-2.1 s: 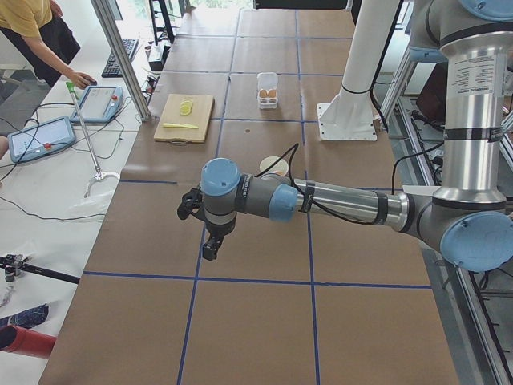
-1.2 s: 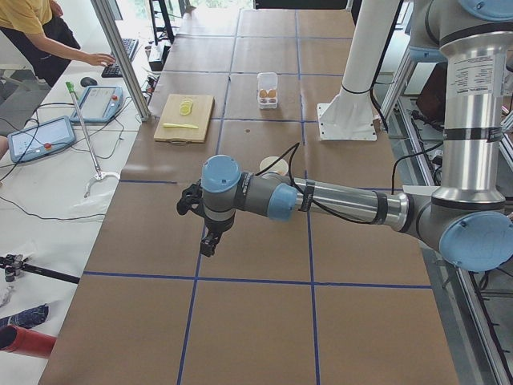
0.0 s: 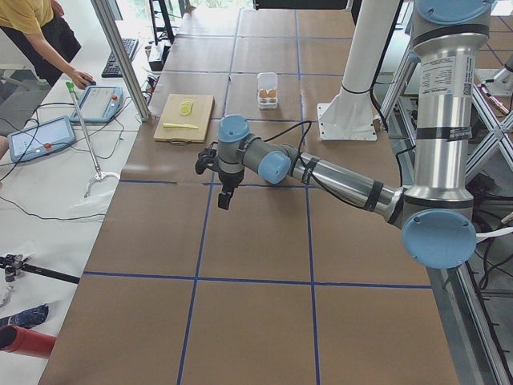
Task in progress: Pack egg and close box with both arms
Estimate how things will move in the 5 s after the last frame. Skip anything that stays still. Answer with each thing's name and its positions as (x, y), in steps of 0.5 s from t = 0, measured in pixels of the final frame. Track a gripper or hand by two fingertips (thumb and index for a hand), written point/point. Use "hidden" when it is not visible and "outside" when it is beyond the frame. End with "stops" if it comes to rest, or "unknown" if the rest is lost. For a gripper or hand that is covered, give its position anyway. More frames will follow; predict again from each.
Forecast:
hand of person in yellow on the right: (87, 76)/(95, 81) (86, 69)/(88, 75) (84, 62)/(81, 69) (88, 51)/(87, 58) (93, 42)/(97, 49) outside outside outside outside outside outside
hand of person in yellow on the left: (59, 10)/(63, 16) outside outside outside (80, 2)/(83, 6) outside outside outside outside outside outside
robot's left gripper: (236, 192)/(242, 173) (257, 175)/(258, 160) (264, 173)/(265, 161) (267, 175)/(268, 165) (269, 175)/(270, 164) (273, 175)/(274, 165) (275, 177)/(275, 167) (275, 179)/(275, 169) (275, 179)/(276, 169) (277, 178)/(277, 171) (277, 175)/(278, 169)

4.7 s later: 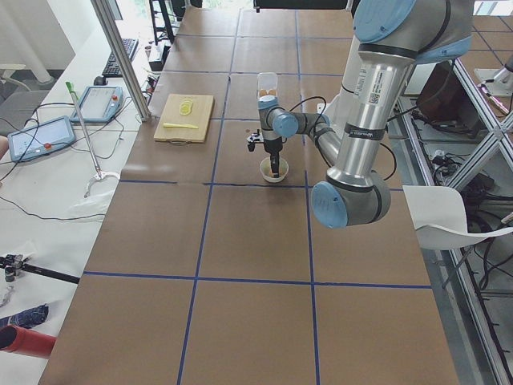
brown egg: (277, 173) (276, 167) (275, 160) (271, 128) (270, 114) (269, 100) (268, 93) (267, 94) (266, 95) (265, 97) (263, 99)
robot's left gripper: (277, 177)/(278, 172) (277, 172)/(278, 166) (274, 159)/(274, 153) (272, 133)/(273, 127) (272, 110)/(276, 104) (272, 101)/(278, 95) (272, 96)/(278, 91) (273, 96)/(279, 90) (272, 96)/(278, 91) stops

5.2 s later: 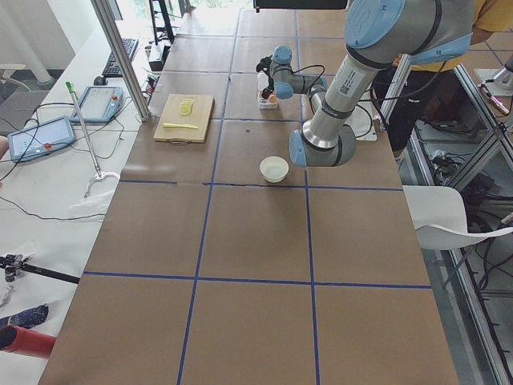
hand of person in yellow on the left: outside outside outside outside outside outside (445, 152)/(442, 145) (435, 163)/(431, 156) outside outside outside
robot's left gripper: (267, 99)/(278, 88) (260, 93)/(272, 82) (242, 104)/(253, 93) (217, 122)/(230, 111) (192, 145)/(209, 135) (188, 151)/(205, 142) (188, 151)/(205, 142) (184, 155)/(202, 146) (181, 167)/(199, 155) (173, 192)/(193, 178) (186, 226)/(204, 207)
robot's right gripper: (259, 14)/(256, 9) (258, 15)/(256, 11) (255, 26)/(254, 22) (254, 49)/(255, 44) (258, 70)/(260, 65) (266, 85)/(268, 79) (266, 87)/(268, 81) (256, 77)/(260, 70) (251, 62)/(253, 54) (247, 34)/(248, 26) (249, 10)/(248, 4)

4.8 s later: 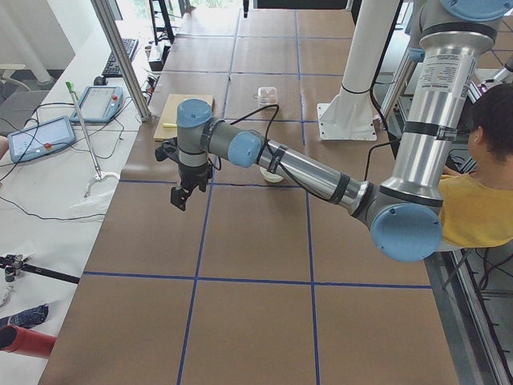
robot's left gripper: (185, 214)/(204, 196) (185, 240)/(205, 219) (189, 245)/(209, 224) (191, 249)/(210, 227) (210, 265)/(227, 242) (212, 260)/(227, 235) (211, 262)/(227, 237) (213, 268)/(228, 243) (212, 276)/(228, 250) (215, 278)/(230, 252) (221, 279)/(231, 251)
robot's right gripper: (247, 15)/(246, 9) (253, 7)/(252, 1) (255, 4)/outside stops

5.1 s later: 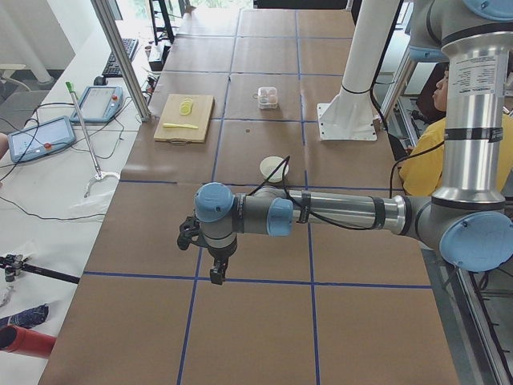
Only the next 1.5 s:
hand of person in yellow on the left: outside (409, 164)/(403, 159) (420, 149)/(417, 142) (438, 125)/(438, 115)

